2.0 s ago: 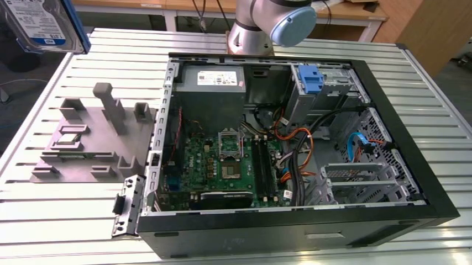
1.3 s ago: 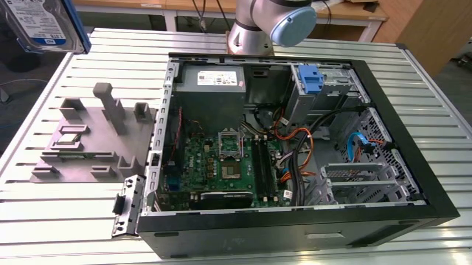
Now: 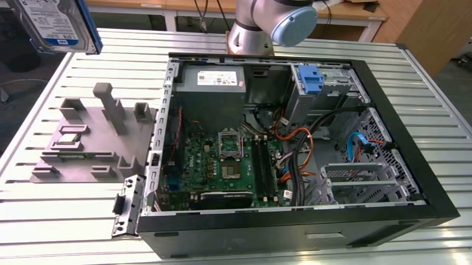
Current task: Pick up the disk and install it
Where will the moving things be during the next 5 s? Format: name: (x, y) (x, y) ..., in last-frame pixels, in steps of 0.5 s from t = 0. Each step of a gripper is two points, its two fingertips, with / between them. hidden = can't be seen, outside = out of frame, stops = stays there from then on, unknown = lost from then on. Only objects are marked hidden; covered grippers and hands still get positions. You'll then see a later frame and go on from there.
hard disk in blue caddy: (52, 16) (57, 17) (64, 17) (72, 17) (80, 17) (87, 18) (93, 18) (100, 18) (106, 18) stops

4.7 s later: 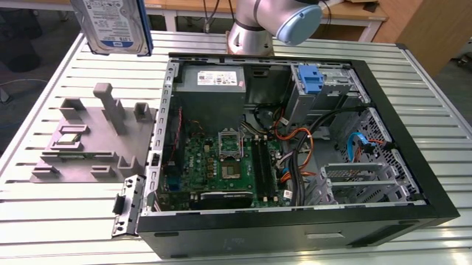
hard disk in blue caddy: (108, 19) (107, 21) (107, 22) (108, 25) (112, 26) (119, 26) (128, 26) (136, 26) (144, 26) (153, 26) (161, 26)

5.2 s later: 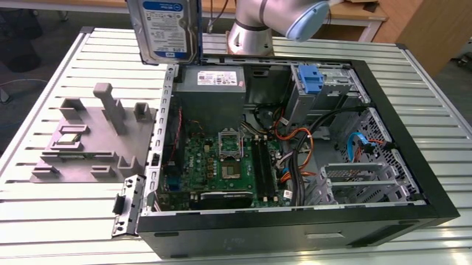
hard disk in blue caddy: (164, 26) (172, 26) (180, 26) (187, 26) (195, 26) (202, 27) (209, 27) (216, 27) (222, 28) (228, 28) (232, 28)
gripper: outside outside outside outside outside outside/(201, 0) outside/(209, 1) outside/(216, 1) outside/(223, 2) outside/(229, 2) outside/(235, 3)

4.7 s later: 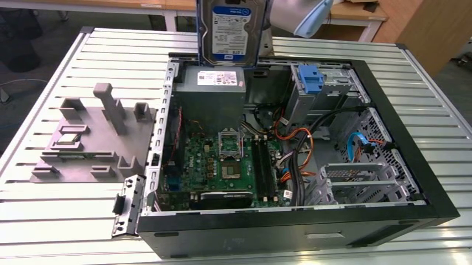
hard disk in blue caddy: (231, 28) (233, 28) (236, 29) (238, 29) (238, 30) (239, 33) (239, 35) (239, 37) (240, 39) (241, 42) (241, 45)
gripper: outside/(232, 3) outside/(237, 3) outside/(239, 3) outside/(239, 3) outside/(239, 5) outside/(240, 8) (240, 2)/(241, 11) (241, 4)/(241, 13) (241, 7)/(242, 16) (242, 10)/(243, 20) (243, 13)/(244, 23)

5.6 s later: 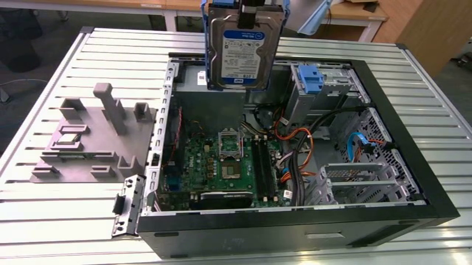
hard disk in blue caddy: (242, 49) (242, 52) (243, 53) (243, 54) (243, 54) (243, 55) (243, 56) (243, 58) (244, 61) (244, 63) (245, 67)
gripper: (243, 17)/(244, 27) (244, 21)/(245, 31) (244, 22)/(245, 33) (244, 22)/(245, 33) (244, 23)/(245, 33) (244, 24)/(245, 34) (244, 25)/(245, 36) (245, 27)/(246, 38) (245, 30)/(246, 41) (245, 32)/(246, 43) (246, 35)/(247, 47)

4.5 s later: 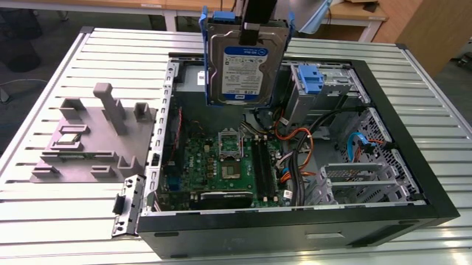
hard disk in blue caddy: (244, 63) (245, 67) (245, 70) (246, 72) (246, 74) (247, 75) (247, 76) (248, 77) (249, 79) stops
gripper: (245, 32)/(246, 43) (246, 35)/(247, 47) (246, 39)/(247, 51) (247, 41)/(248, 54) (247, 42)/(248, 55) (247, 43)/(248, 55) (247, 43)/(248, 55) (249, 45)/(250, 58) (249, 47)/(251, 60) stops

